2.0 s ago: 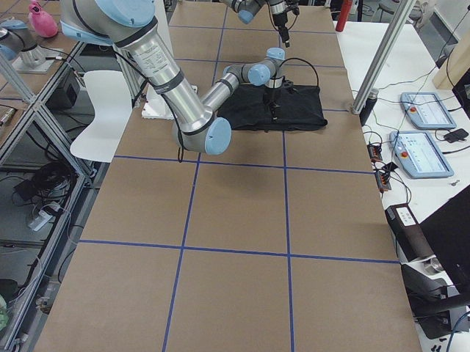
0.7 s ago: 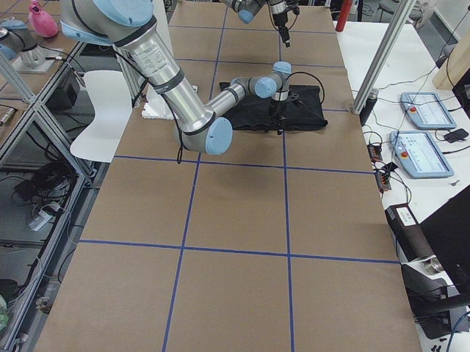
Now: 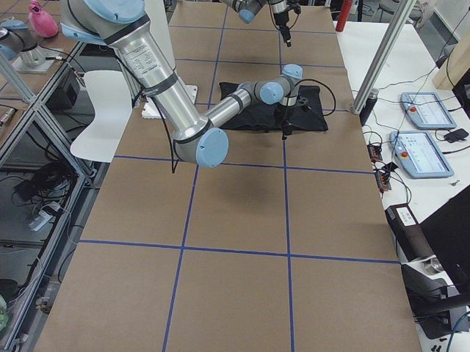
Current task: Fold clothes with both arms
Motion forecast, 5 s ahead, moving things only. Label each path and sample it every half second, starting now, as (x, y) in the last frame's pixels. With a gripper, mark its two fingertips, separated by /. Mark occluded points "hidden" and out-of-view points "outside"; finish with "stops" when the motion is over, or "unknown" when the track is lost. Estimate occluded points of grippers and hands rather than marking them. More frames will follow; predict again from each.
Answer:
robot's left gripper: (286, 43)/(289, 47) (288, 42)/(291, 46) (286, 40)/(288, 43) (269, 48)/(271, 49) (244, 66)/(247, 66) (231, 75)/(234, 76) (224, 79)/(227, 82) (220, 82)/(222, 85) (220, 84)/(222, 87) stops
robot's right gripper: (276, 129)/(283, 140) (276, 118)/(283, 130) (265, 101)/(267, 114) (254, 93)/(254, 108) (250, 90)/(249, 106) (246, 90)/(245, 107) stops

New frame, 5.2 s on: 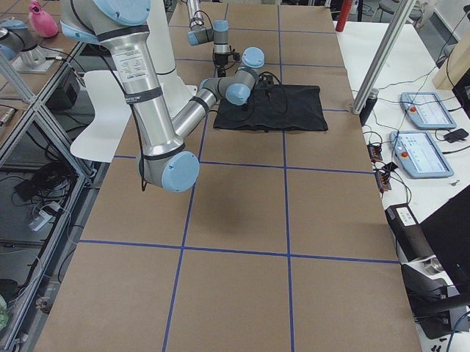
robot's right gripper: (245, 93)/(244, 109) (244, 94)/(242, 110) (239, 96)/(234, 111) (230, 103)/(224, 115) (228, 108)/(223, 120) (228, 110)/(224, 121) (226, 111)/(222, 122) (225, 113)/(222, 124) (224, 115)/(220, 126) (222, 114)/(218, 125) (221, 118)/(218, 125)

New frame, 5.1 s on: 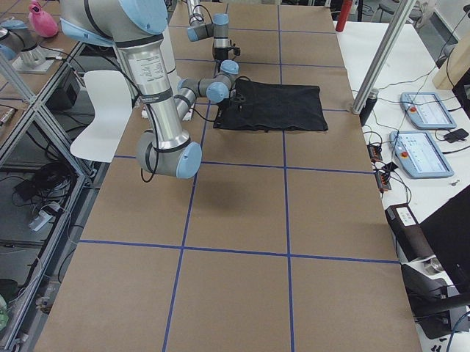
robot's right gripper: (221, 119)/(218, 125) (221, 119)/(219, 126) (222, 118)/(219, 127) (222, 118)/(219, 127) (222, 119)/(219, 127) (221, 120)/(219, 127) (221, 120)/(219, 128) (221, 122)/(219, 127) (219, 124)/(218, 125) (219, 120)/(218, 121) (219, 115)/(219, 115)

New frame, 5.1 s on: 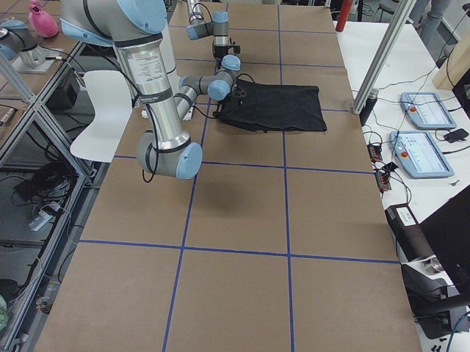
black shirt: (269, 106) (262, 106) (260, 106) (263, 106) (269, 106) (276, 105) (281, 105) stops
robot's left gripper: (222, 83)/(222, 83) (219, 77)/(219, 77) (213, 77)/(213, 77) (222, 67)/(222, 67) (251, 64)/(251, 64) (279, 67)/(279, 67) (291, 72)/(292, 73) (294, 76)/(295, 76) (299, 75)/(299, 75) (301, 75)/(302, 75) (300, 72)/(308, 72)
robot's right gripper: (219, 114)/(219, 115) (211, 115)/(211, 115) (205, 110)/(205, 111) (219, 105)/(219, 106) (243, 98)/(242, 99) (266, 94)/(265, 94) (280, 101)/(280, 101) (290, 107)/(290, 108) (295, 112)/(294, 112) (298, 114)/(297, 115) (305, 104)/(301, 114)

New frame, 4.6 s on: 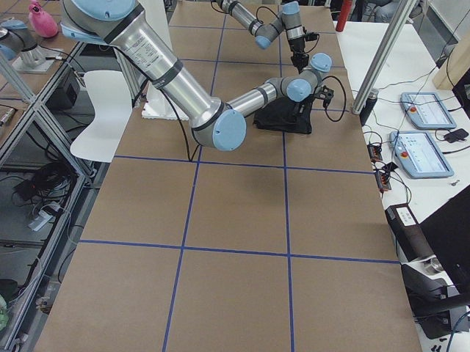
robot's left gripper: (301, 75)/(304, 75) (300, 71)/(310, 70) (301, 66)/(310, 66) (297, 65)/(306, 67) stops
robot's right gripper: (299, 113)/(299, 114) (303, 100)/(298, 112) (293, 97)/(292, 110) (292, 101)/(297, 114) (282, 109)/(289, 119) (281, 114)/(286, 120) (285, 118)/(290, 123) (286, 118)/(289, 123) (286, 120)/(288, 122) (289, 119)/(289, 119) (294, 118)/(294, 118)

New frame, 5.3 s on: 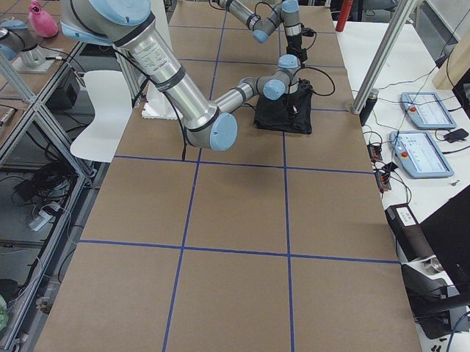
robot's left gripper: (293, 65)/(302, 68) (293, 65)/(302, 68) (293, 65)/(302, 68) (293, 65)/(302, 68) (293, 65)/(302, 68) (293, 65)/(302, 68) (293, 65)/(302, 68) (294, 65)/(303, 68) (294, 61)/(303, 64) (295, 42)/(298, 46) (293, 17)/(292, 24)
robot's right gripper: (291, 119)/(291, 119) (288, 117)/(292, 122) (286, 117)/(293, 125) (286, 118)/(291, 124) (286, 121)/(288, 124) (288, 123)/(288, 123) (297, 123)/(297, 123) (299, 122)/(299, 123) (301, 115)/(304, 120) (302, 106)/(306, 119) (304, 124)/(309, 139)

